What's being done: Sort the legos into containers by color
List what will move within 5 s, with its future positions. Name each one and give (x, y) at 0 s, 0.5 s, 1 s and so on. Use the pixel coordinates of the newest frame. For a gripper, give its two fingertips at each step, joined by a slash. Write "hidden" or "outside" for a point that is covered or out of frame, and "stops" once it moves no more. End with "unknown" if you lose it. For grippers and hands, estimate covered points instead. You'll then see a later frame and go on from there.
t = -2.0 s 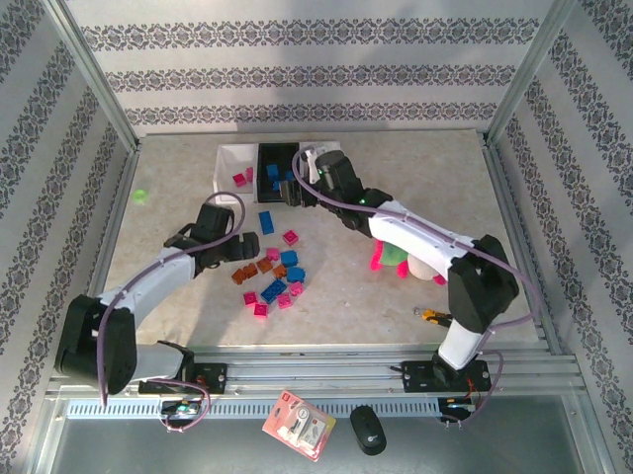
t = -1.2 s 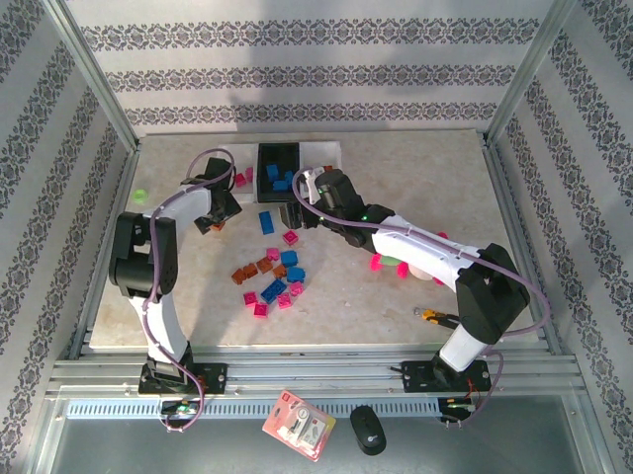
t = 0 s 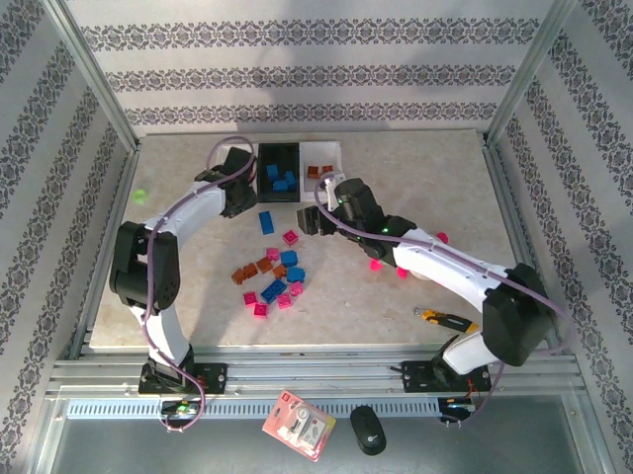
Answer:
pink lego brick: (290, 237) (290, 237) (290, 237) (290, 237) (290, 237) hidden hidden hidden hidden (231, 184) (231, 184)
robot's left gripper: (235, 207)/(243, 202) (303, 166)/(312, 164) (305, 170)/(326, 168) (271, 166)/(308, 166) (221, 222)/(259, 219) (197, 253)/(235, 245) (196, 253)/(234, 244) (195, 256)/(233, 247) (184, 274)/(220, 260) (186, 278)/(222, 264) (193, 274)/(228, 261)
robot's right gripper: (302, 212)/(327, 205) (331, 212)/(358, 207) (337, 214)/(364, 210) (323, 226)/(350, 221) (294, 228)/(319, 220) (274, 237)/(293, 228) (281, 241)/(293, 235) (282, 233)/(289, 229) (245, 183)/(251, 181) (239, 168)/(254, 166) (253, 175)/(274, 170)

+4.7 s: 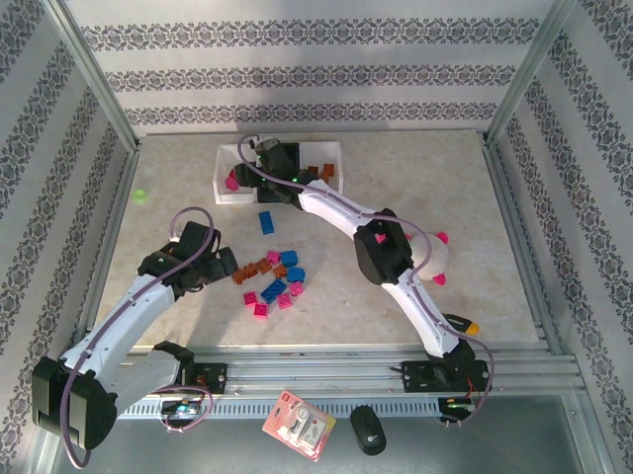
brown lego brick: hidden hidden hidden (168, 258) (170, 258) hidden hidden (324, 186) stops
robot's left gripper: (192, 277)/(227, 263) (178, 266)/(213, 253) (156, 267)/(189, 252) (157, 263)/(178, 252) (165, 254)/(174, 249) (226, 215)/(236, 212) (298, 183)/(308, 183) (307, 172)/(327, 173) (279, 170)/(314, 173) (255, 210)/(288, 209) (257, 222)/(282, 219)
robot's right gripper: (241, 170)/(259, 167) (266, 194)/(288, 186) (272, 227)/(293, 216) (271, 231)/(292, 220) (274, 230)/(296, 219) (292, 230)/(315, 218) (318, 228)/(342, 219) (323, 229)/(348, 221) (309, 241)/(333, 231) (295, 243)/(319, 231) (291, 246)/(318, 231)

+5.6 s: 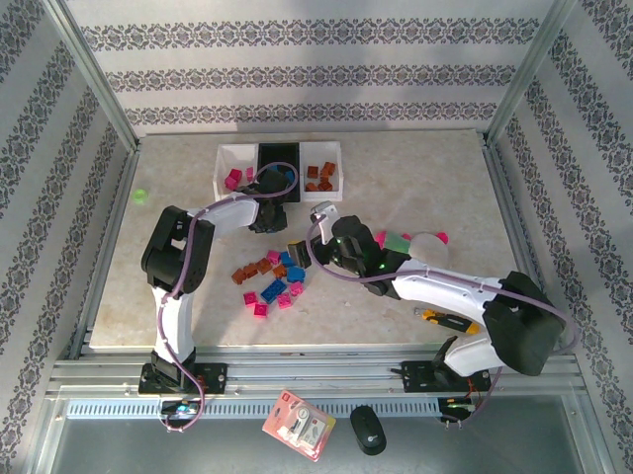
square blue lego brick: (289, 258) (289, 258) (289, 258) (289, 258) hidden hidden hidden hidden hidden hidden (274, 178)
robot's left gripper: (266, 225)/(275, 224) (274, 187)/(283, 185) (278, 167)/(291, 166) (257, 168)/(289, 166) (218, 213)/(254, 209) (208, 231)/(244, 237) (221, 242)/(253, 257) (225, 241)/(256, 259) (227, 242)/(257, 260) (226, 245)/(257, 263) (218, 251)/(248, 271)
robot's right gripper: (292, 242)/(319, 227) (297, 240)/(325, 225) (299, 239)/(327, 225) (292, 246)/(318, 227) (284, 252)/(310, 238) (281, 260)/(304, 253) (289, 254)/(304, 251) (291, 247)/(303, 244) (278, 189)/(291, 187) (270, 164)/(289, 163) (280, 171)/(305, 166)

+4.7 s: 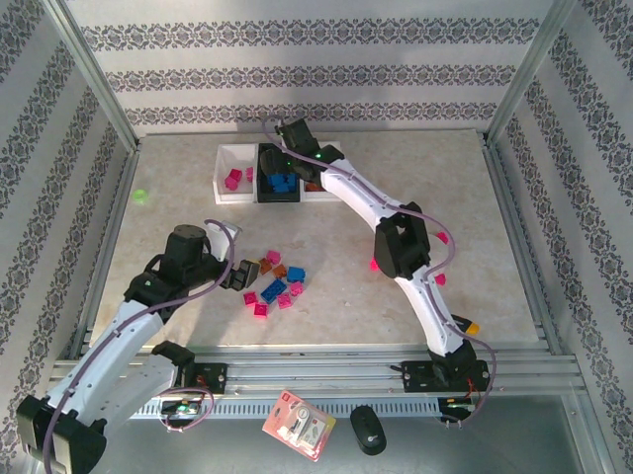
robot's left gripper: (224, 246)/(255, 263) (219, 258)/(244, 277) (226, 268)/(245, 283) (236, 276)/(241, 280) (240, 247)/(245, 250) (283, 183)/(288, 185) (315, 159)/(322, 161) (295, 159)/(321, 166) (221, 179)/(256, 180) (164, 208)/(202, 201) (163, 213)/(201, 207)
robot's right gripper: (269, 162)/(292, 158) (287, 180)/(313, 174) (289, 206)/(312, 199) (294, 209)/(318, 202) (300, 209)/(324, 202) (317, 210)/(341, 202) (329, 213)/(354, 206) (325, 222)/(351, 214) (275, 248)/(297, 230) (247, 273)/(258, 250) (248, 275)/(254, 261)

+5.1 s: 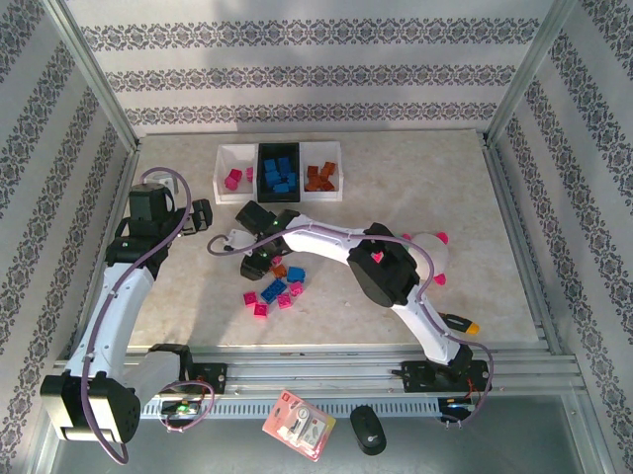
robot's left gripper: (163, 213)/(201, 207) (168, 216)/(205, 211) (176, 218)/(213, 216) (230, 218)/(263, 229) (252, 215)/(283, 229) (244, 215)/(277, 228) (229, 227)/(262, 247) (226, 250)/(252, 281) (230, 253)/(254, 285) (232, 257)/(255, 289) (233, 257)/(256, 289)
robot's right gripper: (248, 273)/(253, 262) (246, 266)/(251, 258) (261, 237)/(267, 232) (301, 179)/(309, 175) (320, 166)/(328, 164) (314, 171)/(339, 164) (293, 254)/(310, 232) (289, 281)/(304, 263) (296, 272)/(309, 260) (302, 265)/(310, 258) (304, 256)/(311, 251)

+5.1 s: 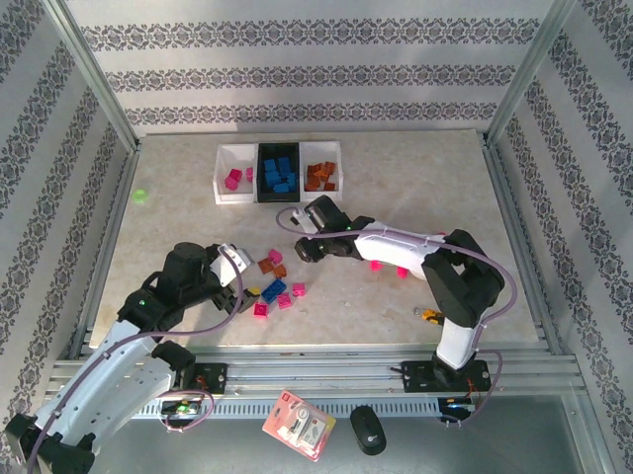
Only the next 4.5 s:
pink lego brick: hidden hidden (250, 298) (250, 298) (250, 298) (250, 298) hidden hidden hidden (245, 182)
robot's left gripper: (234, 257)/(257, 288) (238, 255)/(262, 284) (227, 254)/(257, 274) (224, 263)/(252, 261) (238, 291)/(258, 286) (239, 299)/(256, 294) (243, 296)/(253, 293) (223, 226)/(232, 223) (233, 179)/(242, 177) (222, 181)/(254, 177)
robot's right gripper: (302, 249)/(309, 244) (280, 181)/(288, 177) (269, 169)/(290, 159) (295, 193)/(319, 180) (309, 223)/(333, 209) (306, 225)/(330, 210) (305, 224)/(329, 209) (296, 231)/(319, 215) (297, 235)/(321, 216) (302, 236)/(328, 216)

